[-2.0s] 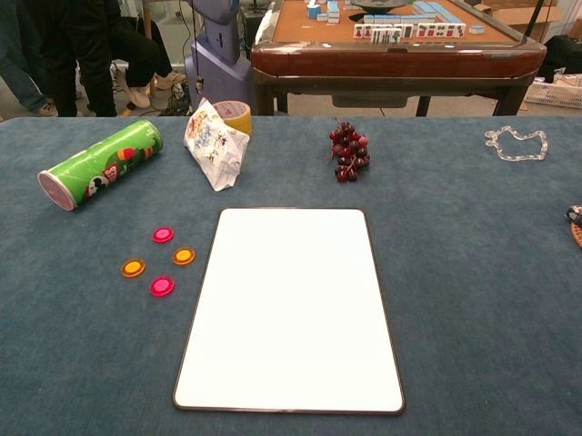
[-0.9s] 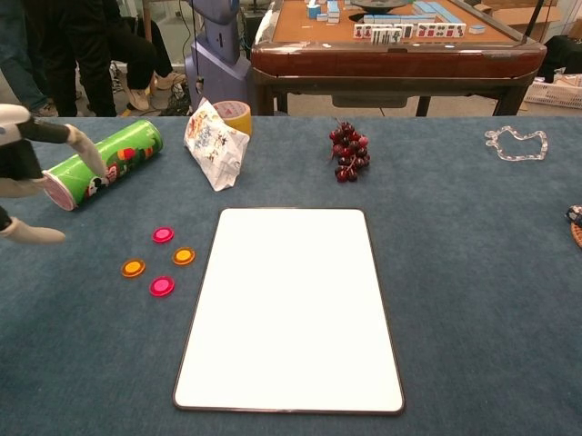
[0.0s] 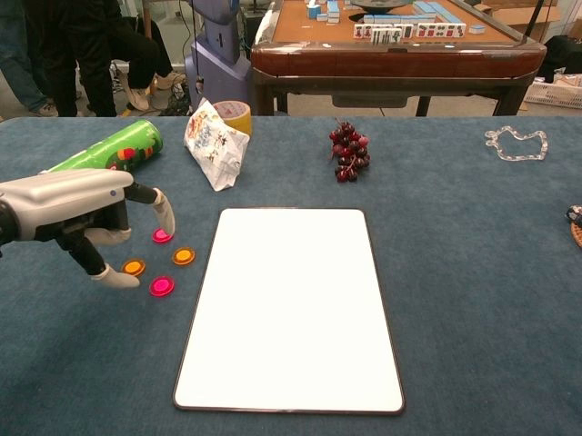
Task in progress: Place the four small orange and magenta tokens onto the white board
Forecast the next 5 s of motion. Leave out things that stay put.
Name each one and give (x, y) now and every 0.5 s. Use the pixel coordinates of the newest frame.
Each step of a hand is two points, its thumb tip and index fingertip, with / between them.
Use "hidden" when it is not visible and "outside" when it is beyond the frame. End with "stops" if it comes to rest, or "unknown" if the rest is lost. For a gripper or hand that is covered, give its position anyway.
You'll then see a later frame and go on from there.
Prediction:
orange token: (133, 268) (133, 268) (133, 268) (133, 268) (133, 268) (133, 268) (132, 268) (151, 242) (238, 219) (273, 263) (277, 317)
five-fingered robot hand: (137, 282)/(170, 233) (135, 296)/(165, 251) (134, 288)/(156, 251) (134, 282)/(152, 253) (129, 279)/(144, 255) (128, 279)/(143, 256) (128, 278)/(140, 258) (146, 251)/(159, 231) (231, 230)/(247, 208) (266, 274)/(284, 251) (268, 330)/(290, 305)

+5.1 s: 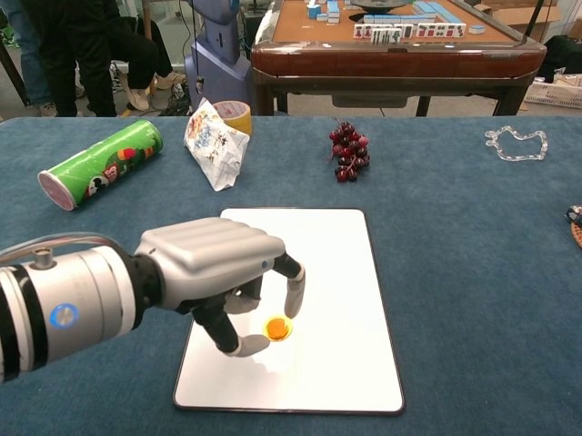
orange token: (277, 328) (271, 370) (270, 378) stops
five-fingered robot hand: (267, 342)/(290, 315) (256, 370)/(300, 327) (228, 308)/(260, 271) (203, 264)/(219, 241) (195, 260)/(208, 241) (189, 262)/(201, 242) (185, 265)/(196, 246) (182, 266)/(193, 247) (182, 266)/(192, 248) (183, 267)/(192, 249) (191, 260)/(198, 242)

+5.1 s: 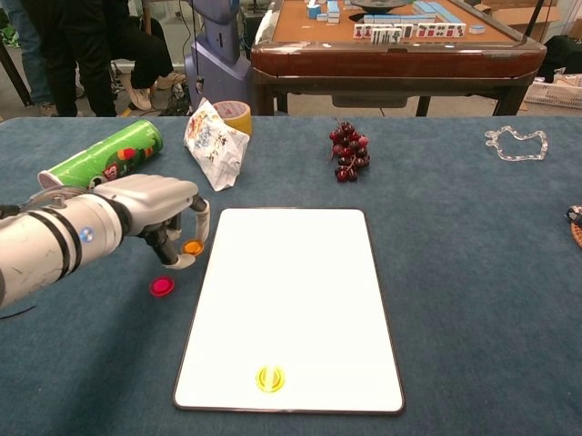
orange token: (192, 247) (254, 235) (288, 276) (275, 301) (255, 322) stops
five-fingered robot hand: (193, 258)/(200, 240) (252, 249)/(264, 227) (285, 290)/(300, 267) (272, 317)/(288, 293) (250, 339)/(267, 314) (229, 315)/(256, 279) (191, 297)/(212, 266) (162, 294)/(177, 270) (157, 295)/(171, 273) stops

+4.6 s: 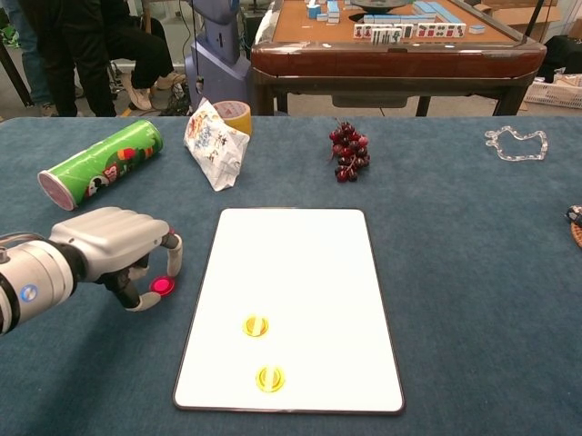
magenta token: (162, 286) (162, 286) (166, 270) (185, 246) (248, 212) (285, 224) (316, 245) (321, 250) (320, 271) stops
five-fingered robot hand: (159, 296)/(172, 275) (159, 296)/(172, 275) (164, 281)/(175, 261) (183, 258)/(193, 238) (246, 223)/(255, 203) (283, 236)/(292, 216) (316, 258)/(324, 236) (320, 263)/(328, 240) (307, 266)/(326, 223) (240, 257)/(255, 222) (195, 251)/(206, 222)

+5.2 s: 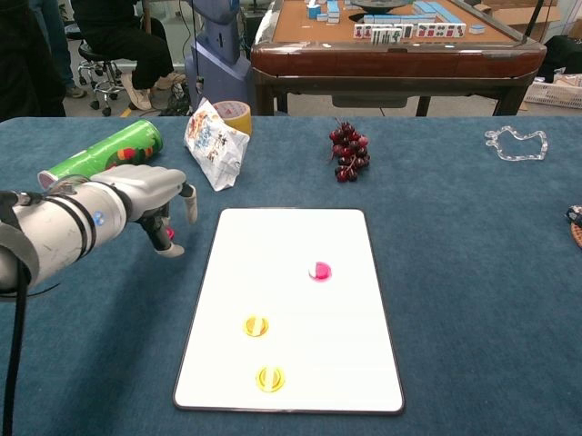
magenta token: (163, 234) (163, 234) (164, 235) (164, 235) (164, 235) (165, 237) (166, 236) (165, 236) (173, 227) (244, 189) (287, 197)
five-fingered robot hand: (182, 250)/(192, 222) (176, 248)/(182, 223) (162, 248)/(167, 225) (165, 247)/(169, 226) (168, 248)/(172, 227) (166, 246)/(171, 228) (166, 244)/(170, 227) (165, 244)/(168, 227) (172, 236)/(177, 219) (243, 199)/(247, 181) (286, 207)/(290, 188)

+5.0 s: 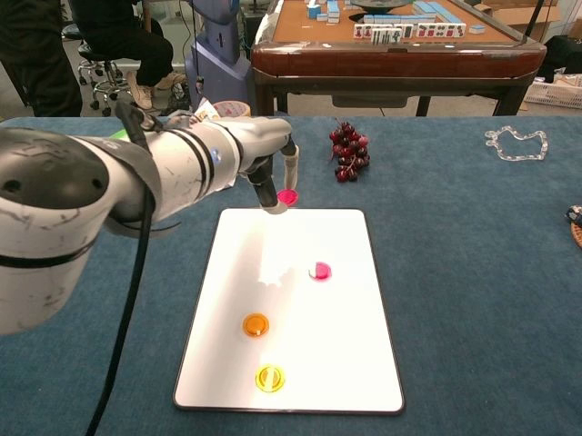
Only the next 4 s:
magenta token: (287, 197) (303, 207) (307, 219) (300, 231) (295, 236) stops
five-fingered robot hand: (286, 207)/(290, 188) (301, 217)/(305, 199) (306, 229)/(309, 210) (299, 234)/(304, 213) (290, 226)/(298, 200) (241, 186)/(255, 153) (176, 153)/(195, 113) outside outside

